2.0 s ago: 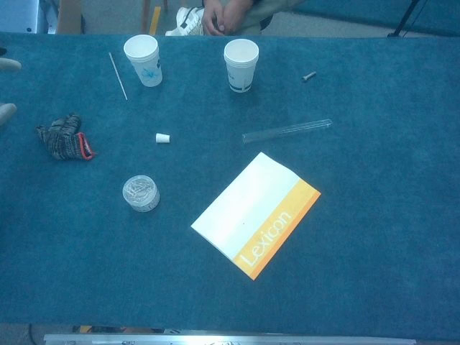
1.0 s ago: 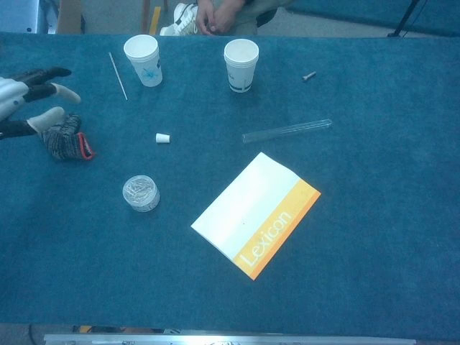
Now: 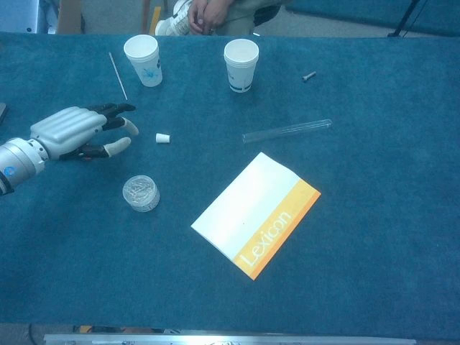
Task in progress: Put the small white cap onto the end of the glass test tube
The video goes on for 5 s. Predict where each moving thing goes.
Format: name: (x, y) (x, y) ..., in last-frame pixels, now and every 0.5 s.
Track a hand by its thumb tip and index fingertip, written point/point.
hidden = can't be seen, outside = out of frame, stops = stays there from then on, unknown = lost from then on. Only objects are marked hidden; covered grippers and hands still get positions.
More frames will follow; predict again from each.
small white cap: (162, 138) (163, 138) (164, 138) (167, 137) (172, 136) stops
left robot hand: (129, 140)/(137, 134) (142, 145)/(149, 140) (153, 144)/(157, 141) (157, 141)/(161, 139) (161, 139)/(166, 136) (158, 133)/(164, 127) (152, 140)/(160, 117) (165, 136)/(175, 117) (170, 136)/(179, 119) (171, 139)/(180, 123) (173, 140)/(182, 127)

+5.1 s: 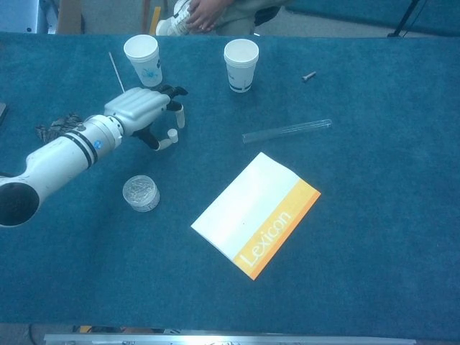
small white cap: (173, 136) (173, 136) (173, 136) (174, 136) (171, 130) (149, 110) (101, 94) (69, 93) (50, 94) (37, 96) (32, 97)
left robot hand: (173, 140)/(182, 127) (175, 140)/(181, 129) (175, 139)/(179, 131) (176, 139)/(179, 132) (173, 134)/(175, 127) (152, 114)/(154, 105) (105, 98)/(107, 89) (72, 98)/(75, 88) (54, 100)/(57, 89) (41, 102)/(44, 90) (36, 103)/(39, 92)
right robot hand: outside outside outside outside outside outside (451, 94)/(437, 67) (369, 111)/(354, 91) (336, 121)/(323, 106) (314, 130)/(303, 117) (298, 132)/(289, 120)

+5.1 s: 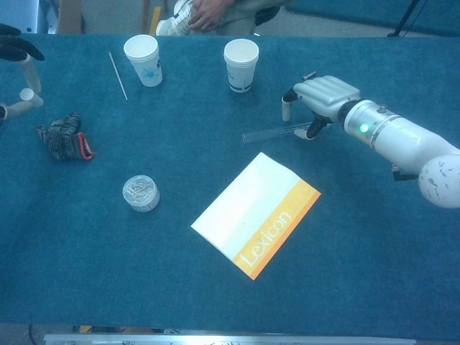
small white cap: (31, 98) (32, 98) (33, 101) (36, 103) (38, 105) (35, 93) (37, 55) (48, 36) (66, 30) (83, 32) (97, 36)
glass test tube: (287, 131) (287, 131) (289, 132) (289, 131) (288, 131) (282, 120) (266, 101) (235, 93) (200, 92) (177, 91) (166, 90)
left robot hand: (35, 103)/(38, 92) (36, 103)/(38, 93) (37, 106)/(40, 95) (39, 109)/(43, 97) (41, 110)/(45, 98) (39, 98)/(41, 86) (40, 61)/(43, 47) (50, 40)/(53, 26) (66, 33)/(70, 19) (84, 35)/(88, 23) (98, 38)/(102, 28)
right robot hand: (295, 132)/(286, 120) (283, 134)/(275, 123) (285, 137)/(279, 129) (287, 137)/(281, 128) (286, 138)/(280, 129) (281, 127)/(277, 116) (266, 107)/(263, 95) (236, 101)/(234, 89) (202, 101)/(200, 89) (178, 100)/(177, 89) (167, 100)/(167, 88)

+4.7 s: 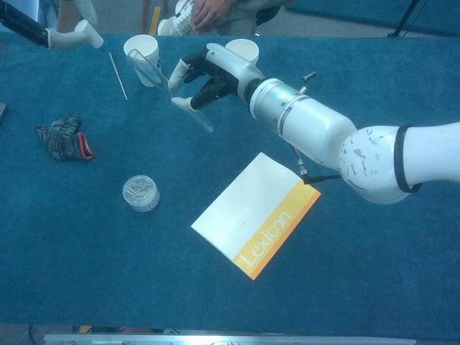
small white cap: (89, 34) (102, 38) (110, 40) (113, 44) (114, 46) (109, 47) (129, 58) (157, 86) (157, 121) (155, 151) (157, 162)
glass test tube: (170, 91) (163, 90) (159, 89) (158, 89) (156, 89) (155, 89) (179, 90) (209, 101) (208, 123) (203, 143) (204, 150)
left robot hand: (90, 37)/(94, 26) (103, 40)/(107, 29) (111, 43)/(114, 31) (114, 46)/(118, 35) (115, 49)/(119, 38) (112, 50)/(114, 40) (80, 44)/(85, 19) (34, 37)/(39, 1) outside outside outside
right robot hand: (172, 100)/(171, 88) (165, 99)/(164, 87) (160, 99)/(160, 87) (159, 97)/(158, 85) (156, 97)/(155, 85) (155, 97)/(155, 85) (178, 96)/(176, 84) (207, 107)/(203, 95) (205, 129)/(202, 118) (201, 149)/(198, 139) (201, 156)/(198, 146)

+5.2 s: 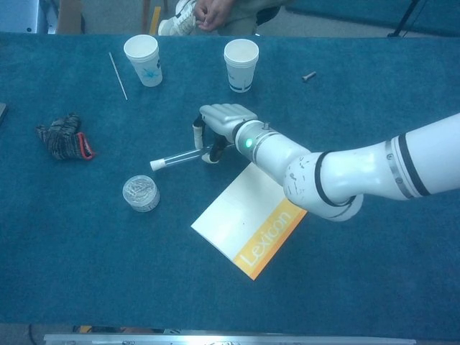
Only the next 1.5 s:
right robot hand: (202, 157)/(199, 148) (203, 149)/(190, 127) (252, 89)/(239, 58) (378, 88)/(363, 46)

